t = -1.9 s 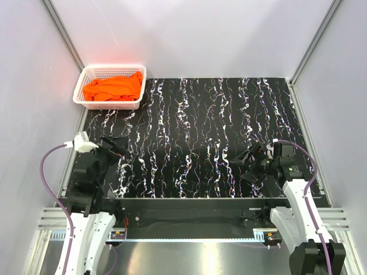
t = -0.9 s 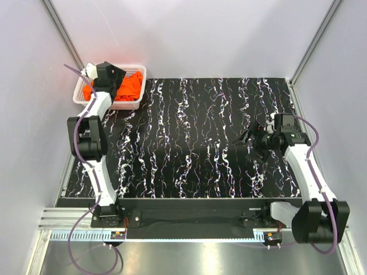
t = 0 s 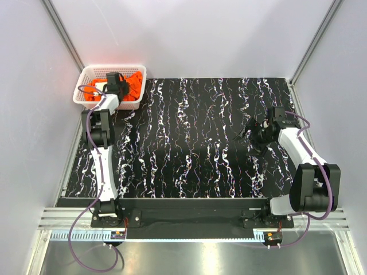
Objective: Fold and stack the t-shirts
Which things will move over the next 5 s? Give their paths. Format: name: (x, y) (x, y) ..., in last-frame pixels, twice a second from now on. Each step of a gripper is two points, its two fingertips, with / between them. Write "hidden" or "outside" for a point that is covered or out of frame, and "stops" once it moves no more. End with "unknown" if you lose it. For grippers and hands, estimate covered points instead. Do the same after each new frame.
orange t-shirt: (111, 89) (128, 83) (156, 73) (201, 112) (197, 165) (192, 168) (190, 168) (190, 168) (190, 168) (217, 141) (211, 138)
robot's left gripper: (127, 85)/(127, 84) (121, 62)/(121, 62) (136, 15)/(136, 15) (188, 65)/(188, 65) (153, 138)/(153, 138) (147, 140)/(162, 137) (187, 154)/(200, 158) (190, 155)/(199, 159) (191, 151)/(191, 151) (167, 118)/(167, 118) (96, 120)/(96, 120)
robot's right gripper: (234, 141)/(246, 153) (231, 139)/(244, 152) (230, 136)/(241, 148) (231, 139)/(243, 150) (221, 160)/(232, 169) (219, 170)/(232, 179) (219, 170)/(227, 177) (218, 169)/(226, 177) (221, 172)/(221, 172) (246, 125)/(246, 125) (292, 111)/(292, 111)

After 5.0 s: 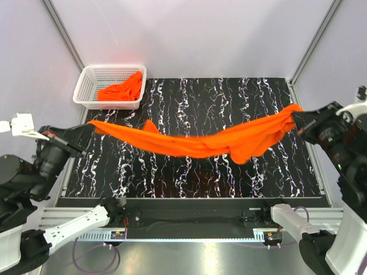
orange t-shirt: (210, 138) (212, 140) (214, 134) (214, 133) (214, 133) (214, 133) (214, 133) (218, 139) (214, 158) (212, 161) (210, 158)
robot's left gripper: (95, 121)/(95, 121) (126, 123)/(126, 123) (161, 121)/(161, 121) (166, 127)/(166, 127) (169, 134)/(169, 134) (168, 134)/(168, 134) (165, 132)/(165, 132) (160, 158)/(160, 158) (149, 179)/(160, 177) (164, 165)/(170, 165) (163, 146)/(168, 145)
robot's right gripper: (294, 111)/(294, 111) (273, 104)/(273, 104) (252, 110)/(262, 115) (229, 158)/(231, 160) (224, 164)/(229, 168) (225, 163)/(230, 168) (229, 162)/(229, 162) (263, 151)/(263, 151) (271, 164)/(271, 164) (262, 167)/(262, 167) (258, 162)/(258, 162)

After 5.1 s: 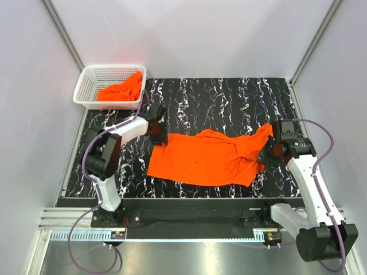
orange t-shirt: (210, 158) (210, 158) (210, 158) (210, 158) (210, 158) (208, 133) (208, 142) (207, 153) (199, 177) (197, 162) (198, 155)
robot's left gripper: (162, 145)/(167, 144) (146, 164)/(155, 160) (143, 176)/(150, 169) (146, 178)/(151, 171) (149, 173)/(149, 173) (140, 111)/(140, 111) (103, 80)/(103, 80) (74, 104)/(74, 104) (133, 112)/(133, 112) (139, 105)/(139, 105) (142, 104)/(142, 104)
robot's right gripper: (258, 161)/(258, 161) (256, 159)/(256, 159) (255, 159)/(255, 159) (255, 159)/(255, 159) (254, 158)/(254, 158) (268, 102)/(268, 102) (315, 63)/(315, 63) (337, 117)/(337, 117) (267, 110)/(267, 110) (251, 100)/(251, 100) (250, 99)/(250, 99)

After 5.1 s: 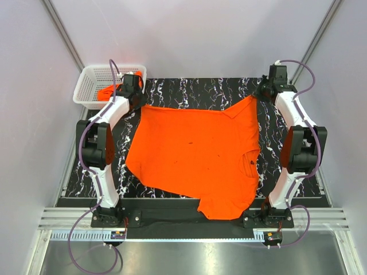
orange t-shirt: (198, 154) (197, 159) (197, 163) (197, 165) (197, 165) (197, 165) (197, 166) (197, 166) (197, 166) (197, 166) (202, 163)
robot's left gripper: (142, 104)/(142, 104) (143, 112)/(143, 112) (139, 118)/(139, 118) (138, 125)/(138, 125) (137, 130)/(137, 130) (138, 133)/(138, 133) (136, 134)/(137, 134) (133, 126)/(139, 124) (145, 130)/(148, 129) stops
robot's right gripper: (253, 96)/(253, 96) (248, 117)/(248, 117) (246, 134)/(246, 134) (248, 142)/(248, 142) (249, 150)/(249, 150) (250, 155)/(250, 155) (249, 168)/(249, 168) (250, 144)/(261, 153) (253, 137)/(259, 141) (259, 146)/(259, 146) (259, 136)/(259, 136)

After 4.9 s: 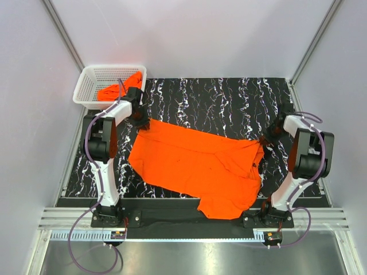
orange t-shirt: (199, 167) (211, 153) (211, 153) (211, 153) (211, 153) (211, 153) (211, 153) (211, 156) stops
robot's left gripper: (146, 129)/(148, 128) (144, 127)/(147, 126) (151, 135)/(154, 134) (161, 139)/(165, 138) (162, 138)/(166, 137) (162, 137)/(165, 136) (161, 134)/(165, 133) (158, 132)/(161, 131) (159, 128)/(162, 127) (159, 130)/(161, 129) (156, 132)/(158, 131)
robot's right gripper: (260, 143)/(260, 143) (259, 114)/(260, 115) (254, 122)/(262, 128) (227, 142)/(238, 145) (233, 140)/(238, 141) (234, 140)/(234, 140) (233, 144)/(233, 144) (227, 150)/(233, 153) (255, 119)/(264, 126) (253, 119)/(258, 123) (263, 130)/(263, 130)

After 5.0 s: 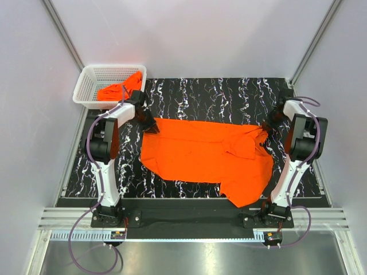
robot's left gripper: (156, 132)/(158, 131) (156, 132)/(158, 131) (158, 131)/(165, 127) (206, 145)/(212, 143) (220, 141)/(223, 139) (226, 144)/(229, 142) (226, 145)/(230, 142) (229, 142)/(229, 142) (228, 144)/(228, 144) (226, 145)/(226, 145) (224, 146)/(224, 146)
robot's right gripper: (263, 130)/(263, 130) (263, 120)/(263, 120) (261, 119)/(271, 128) (253, 143)/(259, 149) (253, 142)/(259, 148) (252, 144)/(258, 149) (252, 146)/(257, 151) (252, 147)/(258, 152) (255, 150)/(255, 150) (258, 147)/(258, 147) (256, 156)/(256, 156)

